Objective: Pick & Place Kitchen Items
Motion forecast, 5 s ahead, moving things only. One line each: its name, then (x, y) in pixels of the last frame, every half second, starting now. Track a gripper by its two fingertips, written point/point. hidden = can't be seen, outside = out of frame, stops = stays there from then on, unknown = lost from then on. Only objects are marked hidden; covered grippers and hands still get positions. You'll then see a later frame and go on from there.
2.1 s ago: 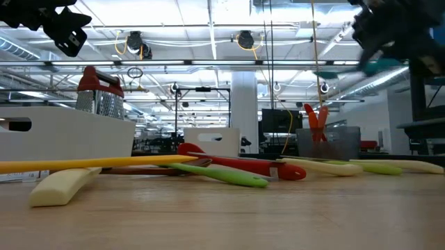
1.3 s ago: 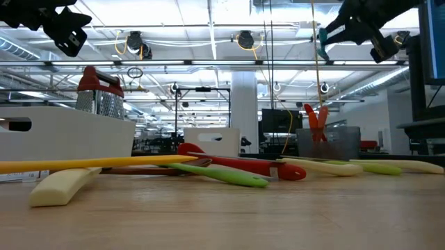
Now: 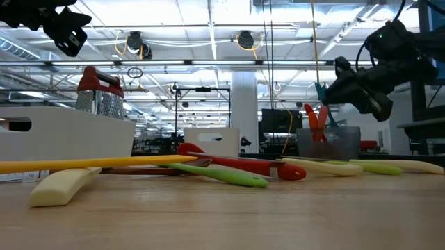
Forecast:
teal spatula: (327, 109) (332, 117) (332, 125) (331, 135) stops
robot's left gripper: (90, 20)/(74, 2) (90, 20)/(74, 2) (90, 20)/(74, 2) (90, 20)/(74, 2) (90, 20)/(74, 1) (93, 2)/outside outside outside (118, 9)/outside outside outside
robot's right gripper: (319, 98)/(321, 100) (323, 105)/(324, 107) (323, 106)/(325, 109) (318, 97)/(322, 106) (313, 58)/(313, 67) (315, 31)/(315, 32) (321, 1)/(321, 1) (307, 8)/(307, 8) outside outside outside

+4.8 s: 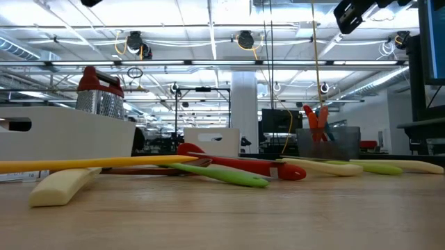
robot's left gripper: outside outside outside outside outside outside outside (20, 134)/(10, 118) outside outside outside

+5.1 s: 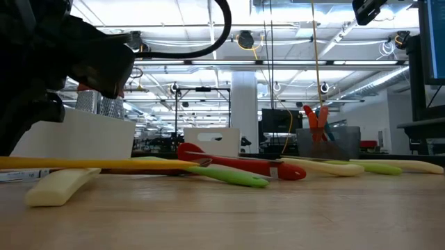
yellow spatula: (86, 164) (88, 132) (106, 27) (236, 1) (241, 6) (242, 9) (243, 7) hidden hidden hidden hidden
robot's left gripper: outside outside (69, 47)/(68, 40) outside (241, 4)/outside (250, 12)/(251, 7) outside outside outside outside outside

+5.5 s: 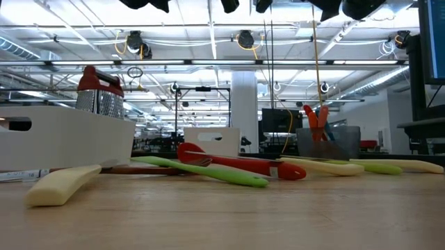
yellow spatula: hidden hidden hidden hidden (249, 2) (255, 19) (271, 39) (290, 71) (309, 90) (329, 105) (329, 107)
robot's left gripper: outside outside outside outside outside (250, 27)/outside (238, 48)/(238, 26) (231, 56)/(231, 37) (226, 59)/(227, 42) (225, 60)/(226, 44) (224, 64)/(224, 47)
robot's right gripper: outside outside outside outside outside (252, 18)/(252, 19) (265, 36)/(265, 37) (286, 77)/(287, 77) (307, 81)/(307, 81) (321, 104)/(322, 105) (323, 107)/(324, 109)

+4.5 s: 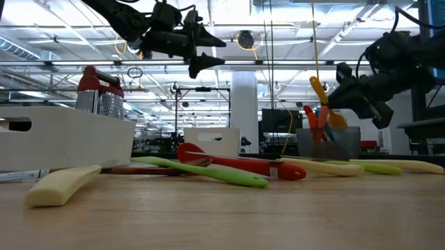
yellow spatula: (329, 105) (329, 107) (328, 110) (327, 112) (326, 117) (325, 128) stops
robot's left gripper: (225, 60)/(226, 44) (224, 64)/(224, 47) (224, 64)/(223, 47) (224, 64)/(223, 47) (223, 64)/(223, 47) (222, 67)/(222, 49) (227, 67)/(226, 47) (238, 49)/(243, 23) (218, 58)/(238, 28) (180, 81)/(207, 59) (187, 76)/(210, 53)
robot's right gripper: (321, 104)/(322, 105) (323, 107)/(324, 109) (320, 108)/(321, 110) (319, 111)/(320, 113) (318, 110)/(321, 116) (315, 88)/(317, 96) (319, 64)/(318, 75) (325, 51)/(324, 55) stops

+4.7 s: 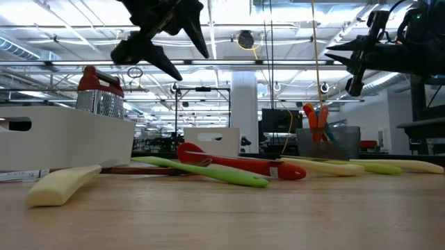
red spatula: (241, 163) (241, 163) (241, 163) (241, 163) (241, 163) (241, 163) (239, 165) (236, 170) stops
large cream-handled knife: (70, 182) (70, 182) (70, 182) (70, 182) (70, 182) (69, 182) (68, 183) (66, 183) (63, 185) (60, 187) (58, 187)
dark wooden spoon: (106, 170) (106, 170) (106, 170) (106, 170) (106, 170) (105, 170) (105, 170) (103, 171) (98, 172) (95, 172) (94, 173)
cream-handled knife: (286, 162) (286, 162) (286, 162) (286, 162) (286, 162) (286, 162) (283, 162) (278, 165) stops
robot's left gripper: (183, 80)/(207, 57) (177, 86)/(200, 65) (170, 114)/(191, 97) (165, 136)/(182, 125) (157, 142)/(170, 133) (149, 156)/(162, 148) (143, 160)/(157, 151) (147, 159)/(156, 153) (135, 165)/(141, 160) (135, 162)/(141, 155) (137, 160)/(140, 155)

